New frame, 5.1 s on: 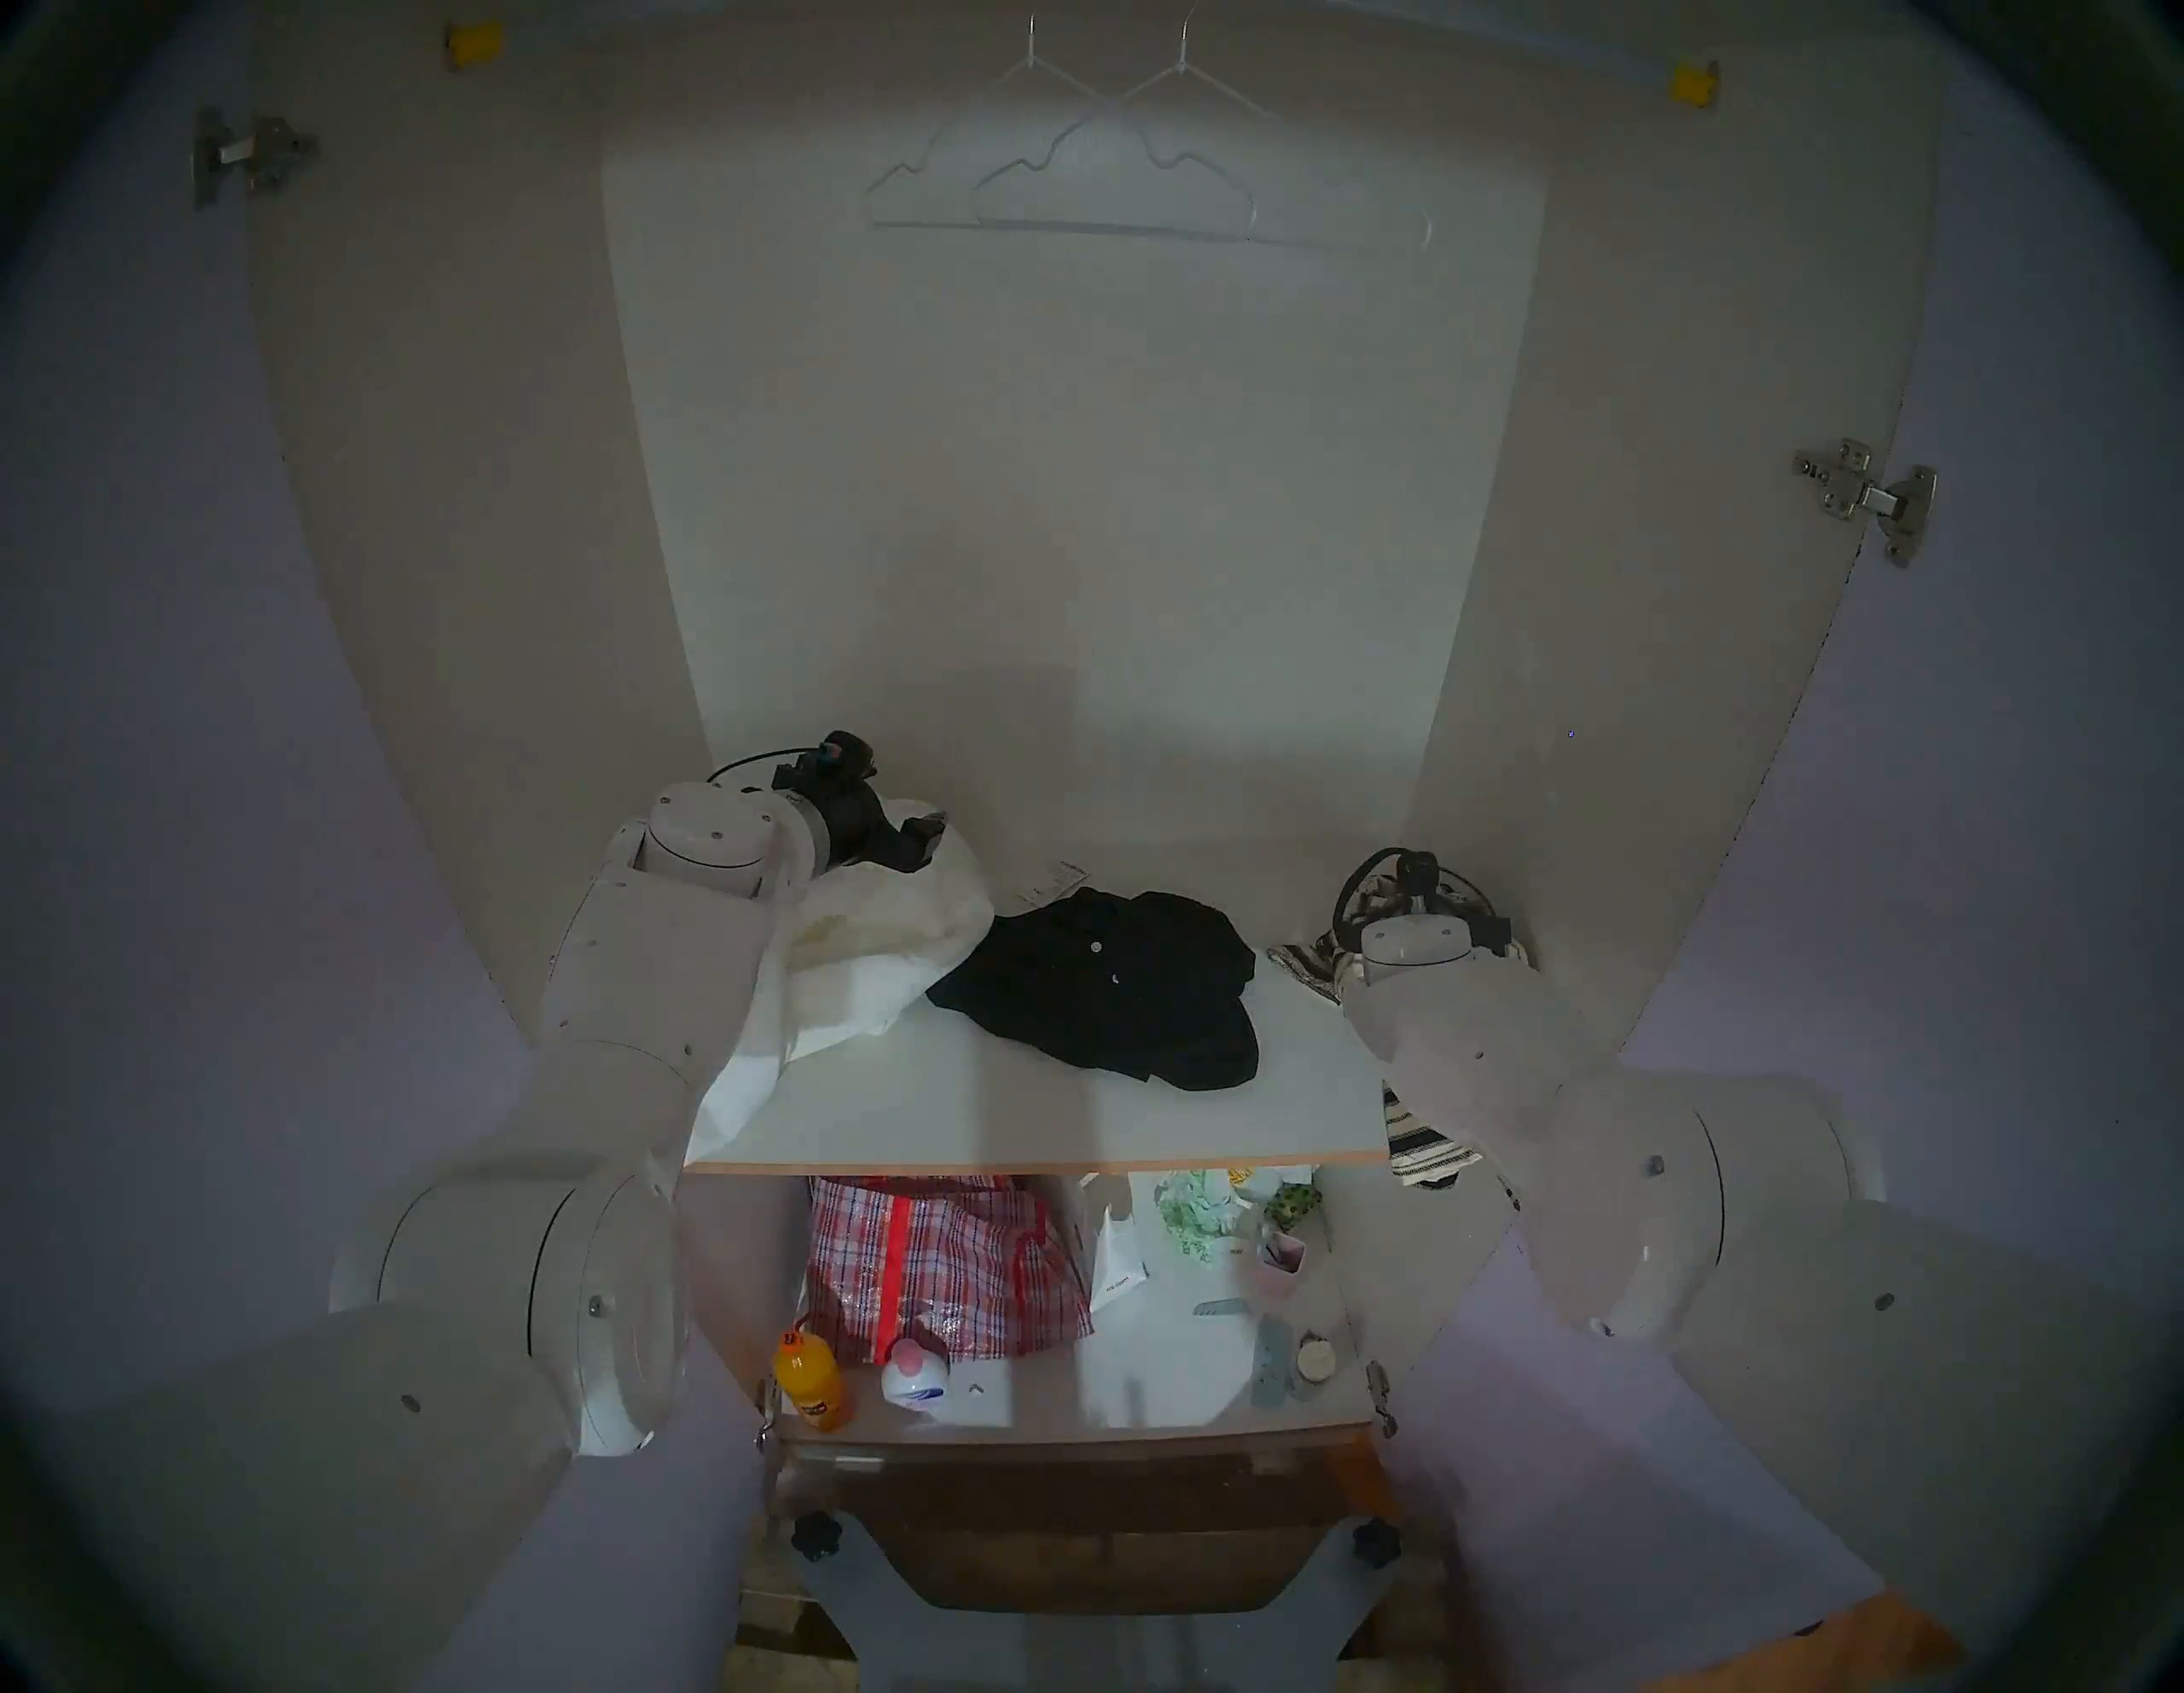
black top: (1106, 983) (1106, 983) (1106, 983) (1106, 983) (1106, 983) (1106, 983) (1108, 983) (1106, 945) (1166, 881) (1237, 855) (1308, 840)
robot's right gripper: (1442, 901)/(1415, 902) (1352, 826)/(1275, 828) (1380, 924)/(1303, 908) (1242, 932)/(1170, 940) (1255, 1011)/(1182, 1015) (1275, 1059)/(1202, 1061) (1252, 1068)/(1249, 1069) (1198, 842)/(1195, 842) (1211, 656)/(1208, 657) (1266, 424)/(1262, 425) (1420, 444)/(1416, 445)

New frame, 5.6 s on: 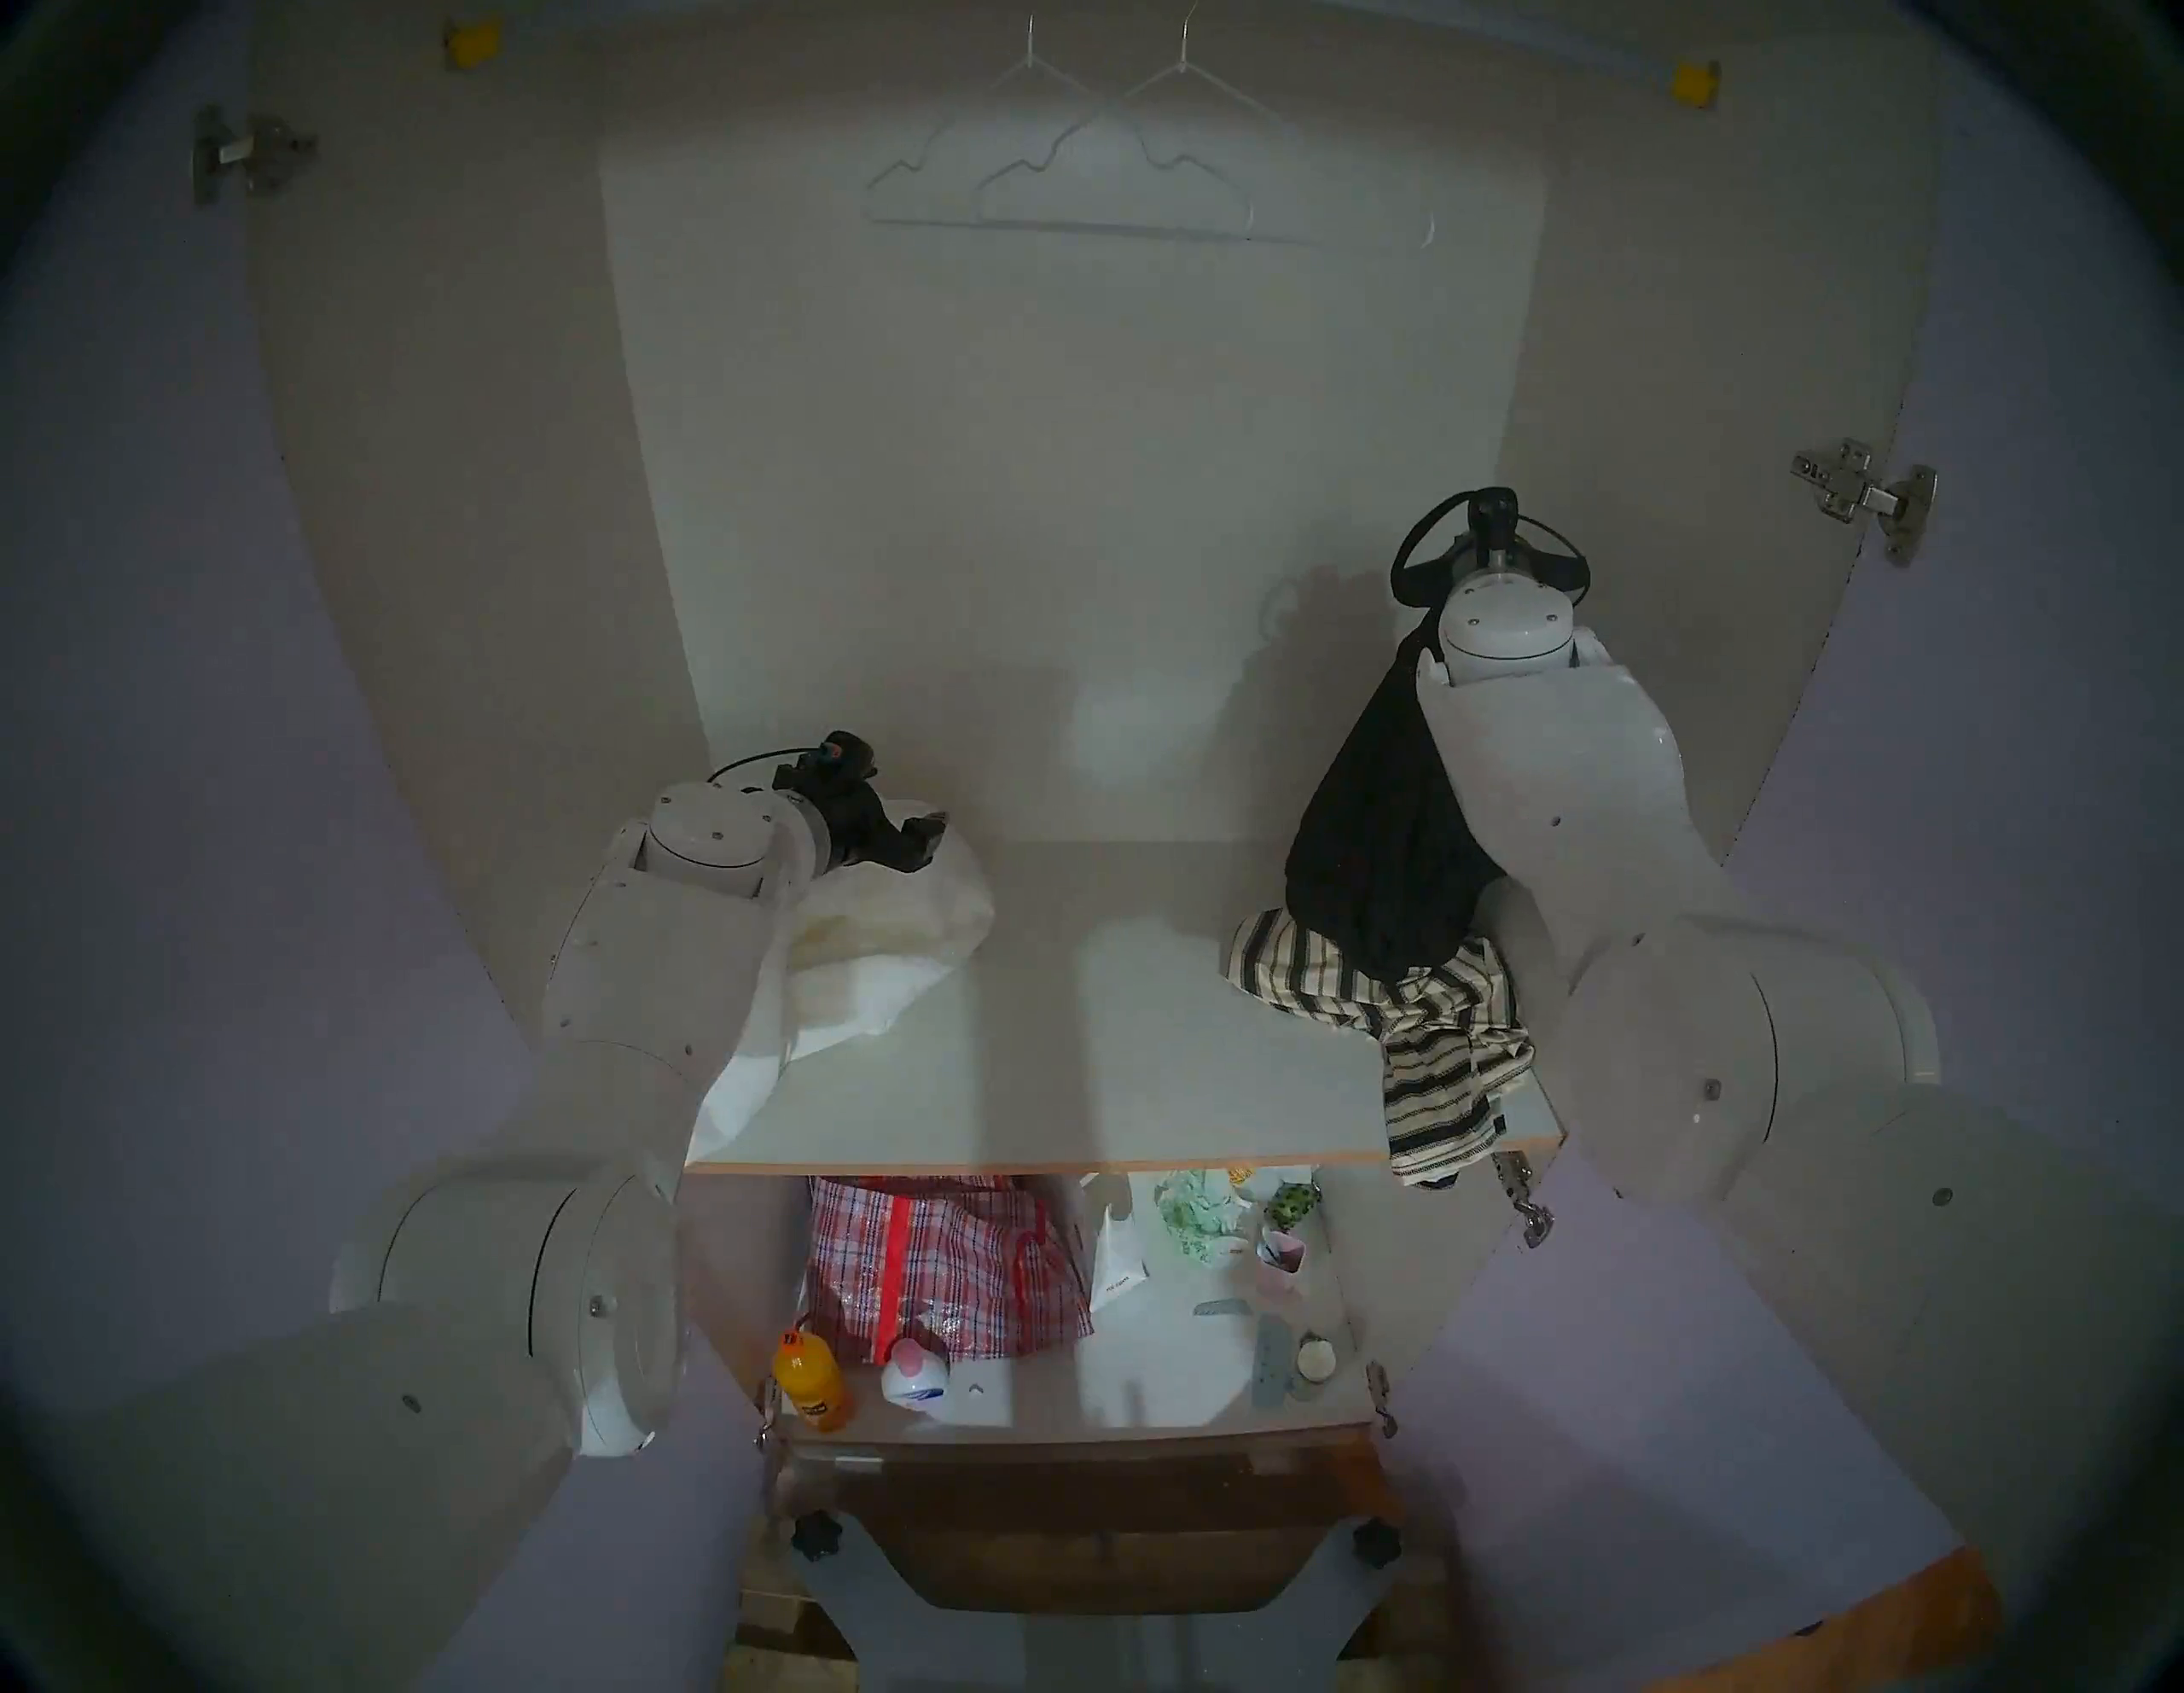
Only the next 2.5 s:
black top: (1392, 823) (1390, 880) (1389, 925) stops
robot's right gripper: (1488, 524)/(1485, 524) (1505, 695)/(1502, 695) (1464, 723)/(1380, 721) (1335, 668)/(1254, 685) (1328, 605)/(1238, 622) (1332, 681)/(1243, 697)

